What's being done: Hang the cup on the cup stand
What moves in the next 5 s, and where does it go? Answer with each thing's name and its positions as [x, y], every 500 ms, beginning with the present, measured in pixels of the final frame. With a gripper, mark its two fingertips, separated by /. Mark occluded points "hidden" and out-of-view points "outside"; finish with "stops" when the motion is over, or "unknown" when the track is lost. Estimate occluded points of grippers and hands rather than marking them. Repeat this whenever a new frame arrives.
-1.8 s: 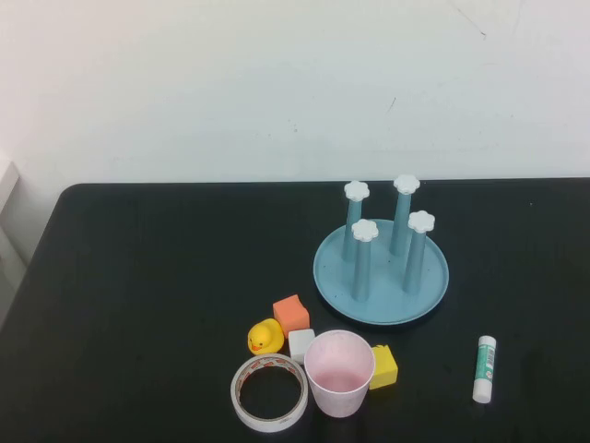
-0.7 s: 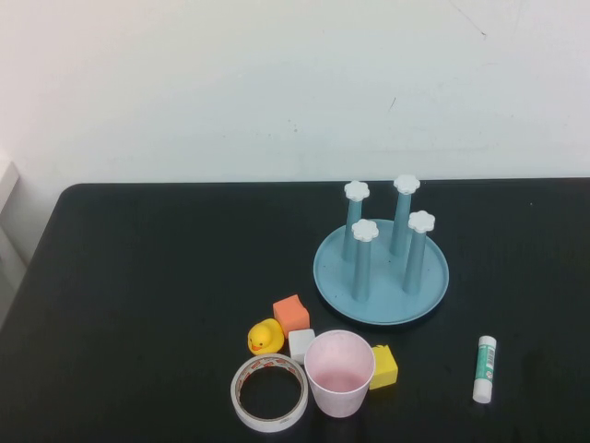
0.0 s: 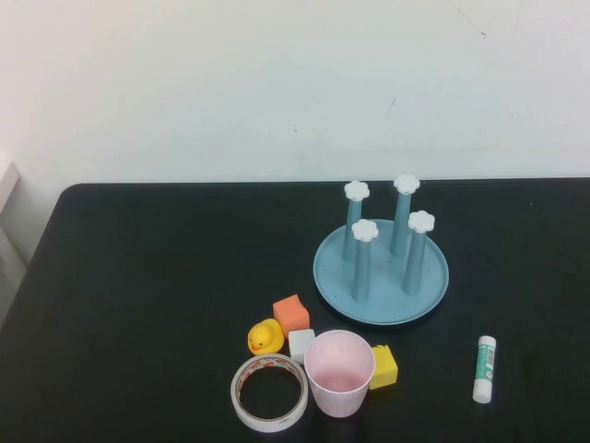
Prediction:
pink plastic cup: [339, 373] [339, 373] [339, 373] [339, 373] [339, 373] [339, 373] [339, 373] [313, 357] [291, 332] [274, 291] [257, 250]
robot's left gripper: outside outside outside [129, 359]/[130, 360] [288, 335]/[291, 339] [315, 344]/[346, 366] [333, 367]/[352, 378] [344, 334]/[345, 335] [265, 346]/[266, 347] [199, 296]/[200, 298] [226, 202]/[228, 203]

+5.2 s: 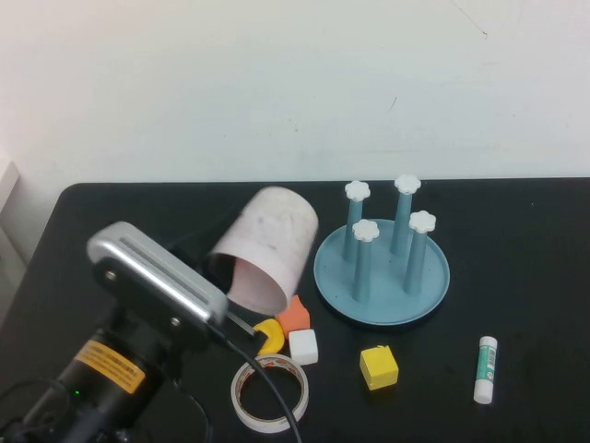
pink plastic cup: [266, 249] [289, 261] [286, 246] [288, 244] [289, 242] [291, 239] [341, 175] [359, 161] [358, 181] [356, 201] [354, 209]
robot's left gripper: [251, 222]/[253, 224] [273, 232]/[275, 233] [272, 227]/[274, 228] [268, 211]/[269, 211] [266, 206]/[268, 206] [278, 214]/[282, 216] [251, 226]/[287, 244] [248, 350]/[250, 352] [248, 374]/[248, 374] [242, 374]/[242, 374] [161, 352]/[161, 352]
robot's right gripper: outside outside [487, 244]/[490, 297] [307, 186]/[333, 237] [257, 172]/[288, 223] [257, 183]/[284, 226] [292, 129]/[320, 155] [337, 129]/[373, 102] [316, 151]/[347, 128] [328, 168]/[364, 146] [350, 80]/[357, 76]

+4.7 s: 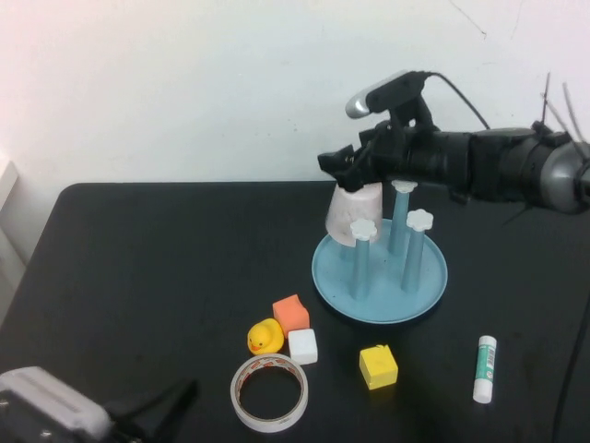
robot's left gripper: [206, 391]/[206, 392] [165, 356]/[165, 356] [213, 387]/[213, 387] [149, 379]/[149, 379] outside outside stops
robot's right gripper: [326, 162]/[362, 142] [362, 46]/[362, 46] [394, 106]/[394, 106] [410, 137]/[410, 137] [403, 149]/[403, 149] [511, 142]/[511, 142] outside outside outside outside outside

